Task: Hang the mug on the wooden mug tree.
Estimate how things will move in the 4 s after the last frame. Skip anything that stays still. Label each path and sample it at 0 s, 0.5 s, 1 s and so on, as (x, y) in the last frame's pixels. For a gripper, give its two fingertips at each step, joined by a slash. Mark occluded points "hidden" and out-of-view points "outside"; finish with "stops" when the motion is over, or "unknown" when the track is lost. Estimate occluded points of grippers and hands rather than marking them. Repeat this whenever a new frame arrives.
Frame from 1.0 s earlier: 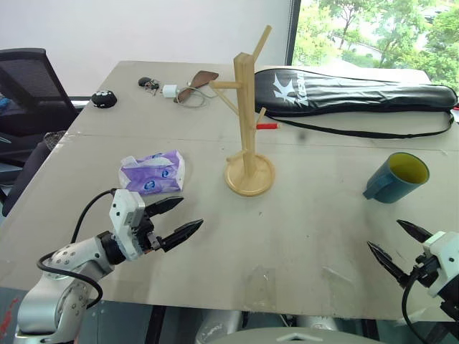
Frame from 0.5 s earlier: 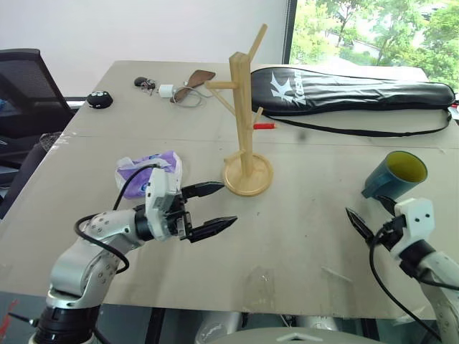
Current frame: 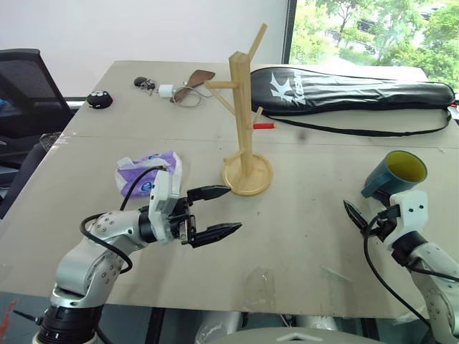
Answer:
teal mug with yellow interior: (395, 176) (395, 176) (392, 175) (364, 120) (322, 119) (287, 117) (273, 130) (279, 140) (281, 140)
wooden mug tree: (245, 128) (245, 128) (245, 128) (240, 128) (241, 129) (241, 129) (242, 128) (253, 130) (255, 130)
left gripper: (232, 188)/(242, 224) (232, 188)/(240, 230) (229, 190)/(238, 230) (203, 180)/(222, 214) (184, 186)/(205, 219) (171, 187)/(194, 221) (164, 187)/(188, 221) (174, 190)/(197, 224) (190, 199)/(209, 231)
right gripper: (344, 200)/(373, 190) (342, 198)/(373, 190) (357, 188)/(365, 187) (329, 150)/(335, 148) (295, 153)/(301, 149) (268, 154)/(273, 148) (248, 162)/(253, 159) (295, 173)/(312, 148) (335, 197)/(352, 176)

